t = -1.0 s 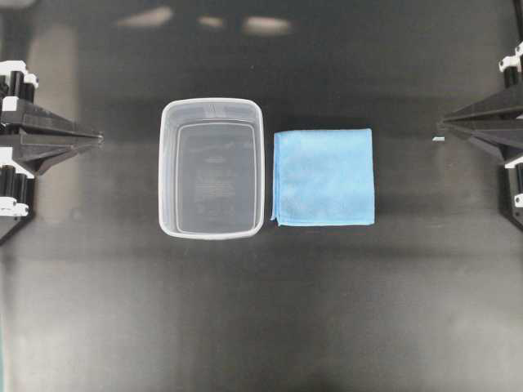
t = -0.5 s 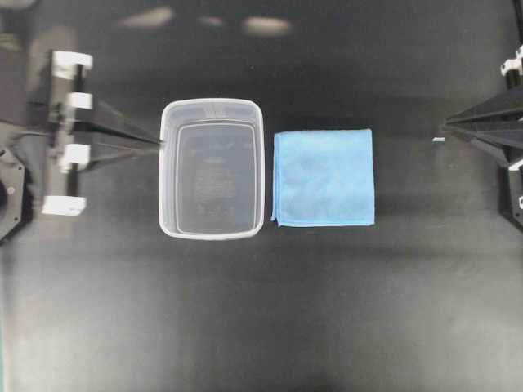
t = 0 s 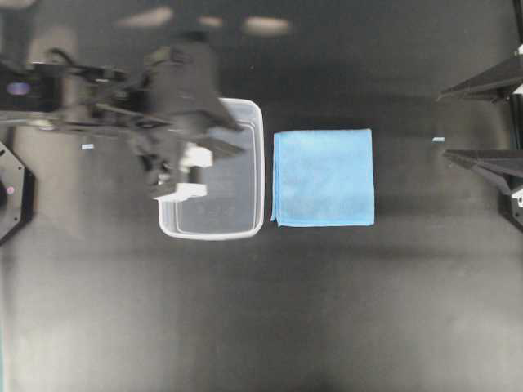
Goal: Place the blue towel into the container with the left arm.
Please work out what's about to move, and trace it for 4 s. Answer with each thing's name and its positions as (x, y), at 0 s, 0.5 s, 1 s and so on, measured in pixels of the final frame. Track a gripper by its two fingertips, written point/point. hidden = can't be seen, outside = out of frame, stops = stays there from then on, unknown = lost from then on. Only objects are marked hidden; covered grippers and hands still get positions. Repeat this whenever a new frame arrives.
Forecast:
blue towel: (324, 177) (324, 177) (324, 177) (324, 177) (318, 166) (262, 160) (222, 164) (216, 171) (213, 176)
robot's left gripper: (241, 123)/(243, 150) (312, 122)/(310, 181) (322, 147)/(320, 197) (320, 171)/(318, 191) (333, 160)/(333, 169) (241, 140)/(240, 149) (208, 145)/(207, 154) (209, 117)/(208, 174) (175, 95)/(175, 160)
robot's right gripper: (453, 162)/(444, 90) (488, 154)/(478, 80) (502, 154)/(492, 80) (502, 154)/(491, 80) stops

